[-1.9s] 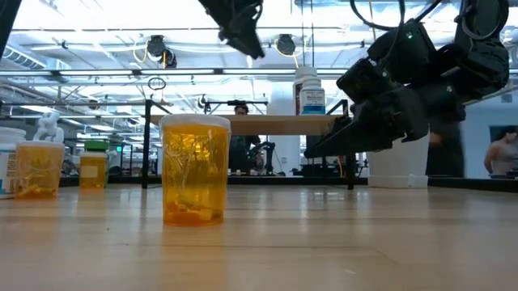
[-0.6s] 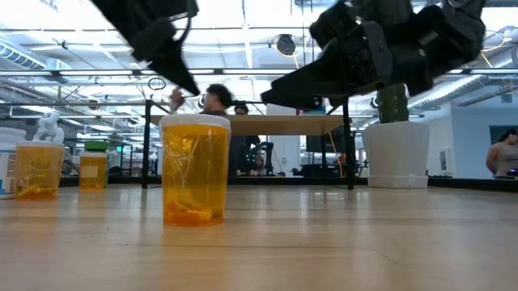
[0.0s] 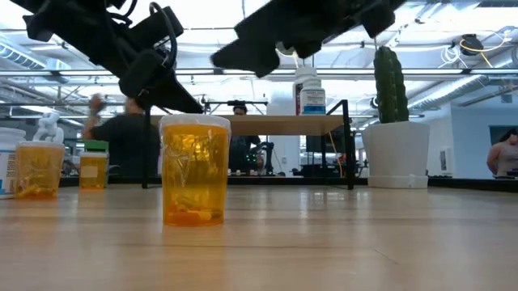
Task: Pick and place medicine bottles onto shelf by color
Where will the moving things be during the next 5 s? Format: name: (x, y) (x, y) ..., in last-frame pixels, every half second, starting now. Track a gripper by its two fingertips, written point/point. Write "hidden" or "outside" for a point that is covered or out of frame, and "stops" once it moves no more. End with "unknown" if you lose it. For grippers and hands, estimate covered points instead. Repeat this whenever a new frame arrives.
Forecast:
amber pill bottle with white cap: (194, 170) (192, 162) (190, 154) (195, 130) (233, 55) (257, 79) (259, 84) (260, 90) (261, 94) stops
robot's left gripper: (202, 108)/(203, 112) (209, 104)/(212, 110) (212, 107)/(214, 112) (206, 110)/(208, 116) (181, 99)/(187, 102) (181, 99)/(187, 102) (177, 102)/(183, 105) stops
robot's right gripper: (234, 39)/(213, 67) (211, 96)/(175, 129) (201, 128)/(160, 156) (199, 94)/(178, 115) (228, 43)/(234, 51) (249, 74)/(262, 75) (254, 89)/(268, 90) stops

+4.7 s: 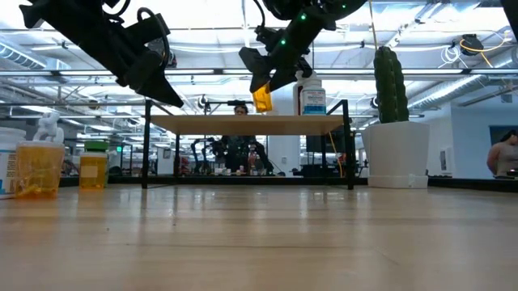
amber pill bottle with white cap: (261, 96) (262, 98) (263, 99) (264, 100) (264, 102) (267, 104) (270, 105) hidden (275, 107) stops
robot's left gripper: (178, 102)/(184, 105) (177, 102)/(183, 105) (177, 102)/(183, 105) (176, 103)/(182, 107) (177, 103)/(183, 106) (175, 106)/(180, 109) (174, 107)/(180, 110) (171, 109)/(177, 112) (171, 110)/(177, 113) (169, 105)/(176, 109) (138, 71)/(145, 73)
robot's right gripper: (253, 91)/(266, 92) (254, 93)/(267, 93) (253, 93)/(269, 94) (245, 75)/(260, 76) (239, 98)/(242, 90) (256, 103)/(256, 102) (263, 107)/(264, 106) (267, 108)/(268, 107) (264, 92)/(265, 91) (217, 71)/(220, 71) (117, 90)/(136, 100)

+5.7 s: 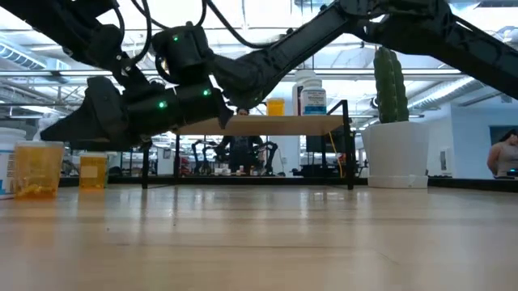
amber pill bottle with white cap: (39, 170) (38, 170) (37, 170) (39, 170) (79, 164) (146, 159) (152, 171) (158, 165) (190, 144) (260, 73) (266, 86)
robot's left gripper: (134, 74)/(143, 76) (133, 75)/(144, 78) (136, 73)/(147, 76) (138, 72)/(149, 75) (136, 75)/(146, 78) (140, 71)/(150, 74) stops
robot's right gripper: (42, 134)/(70, 145) (30, 149)/(59, 155) (27, 148)/(55, 151) (35, 155)/(50, 159) (77, 161)/(88, 165) (151, 173)/(162, 173) (146, 167)/(161, 168) (140, 158)/(154, 159) (177, 128)/(189, 131) (251, 63)/(266, 64) (261, 88)/(276, 87)

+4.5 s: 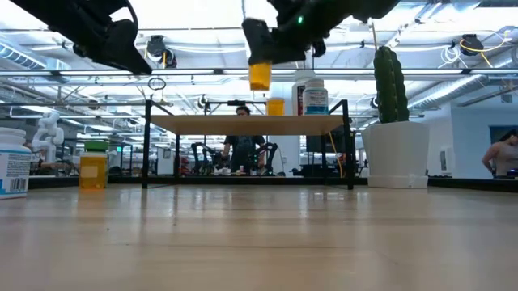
amber pill bottle with white cap: (260, 73) (266, 86) (273, 100) stops
robot's left gripper: (144, 71)/(153, 72) (142, 73)/(152, 75) (142, 73)/(152, 74) (142, 73)/(152, 74) (143, 84)/(152, 82) (118, 106)/(127, 106) (114, 103)/(122, 102) (122, 96)/(129, 94) (128, 91)/(134, 89) (127, 92)/(134, 90) (142, 85)/(147, 83)
robot's right gripper: (251, 63)/(266, 64) (261, 88)/(276, 87) (264, 93)/(279, 91) (259, 89)/(278, 85) (199, 50)/(215, 59) (50, 93)/(83, 100) (15, 134)/(59, 134) (32, 146)/(71, 143) (32, 152)/(71, 149) (33, 153)/(71, 150) (33, 140)/(71, 139)

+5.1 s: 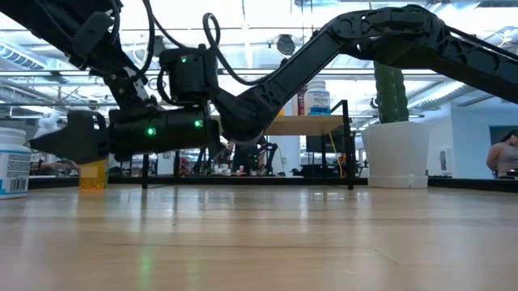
robot's left gripper: (144, 84)/(149, 82) (145, 84)/(149, 82) (142, 92)/(143, 89) (124, 106)/(125, 104) (129, 115)/(127, 114) (129, 123)/(126, 125) (134, 120)/(132, 119) (158, 125)/(157, 124) (121, 120)/(114, 117) (103, 133)/(86, 125) (92, 136)/(70, 128)
robot's right gripper: (33, 143)/(70, 142) (22, 141)/(62, 140) (30, 174)/(69, 168) (111, 106)/(136, 111) (132, 72)/(153, 79) (148, 99)/(162, 101) (171, 84)/(180, 88) (236, 91)/(236, 96) (241, 100)/(237, 103) (242, 95)/(236, 101) (242, 90)/(236, 101)

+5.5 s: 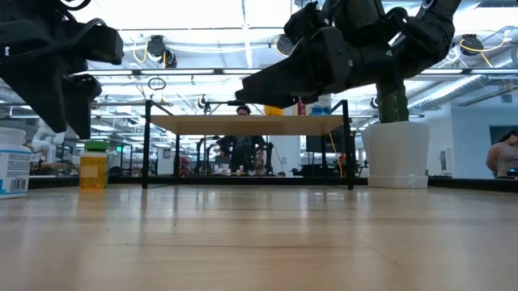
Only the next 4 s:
white medicine bottle with blue label: (4, 162) (4, 162) (4, 162) (6, 163) (27, 162) (49, 161) (87, 135) (143, 109) (204, 93)
robot's left gripper: (88, 139)/(63, 133) (56, 145)/(25, 145) (29, 160)/outside (4, 177)/outside (23, 176)/(8, 179) (45, 174)/(37, 178) (81, 156)/(77, 156) (139, 129)/(138, 128) (210, 95)/(211, 94)
robot's right gripper: (240, 84)/(235, 97) (240, 83)/(235, 97) (240, 79)/(235, 96) (240, 78)/(235, 94) (240, 74)/(234, 93) (239, 76)/(235, 94) (240, 86)/(236, 100) (279, 112)/(271, 122) (309, 150)/(297, 155)

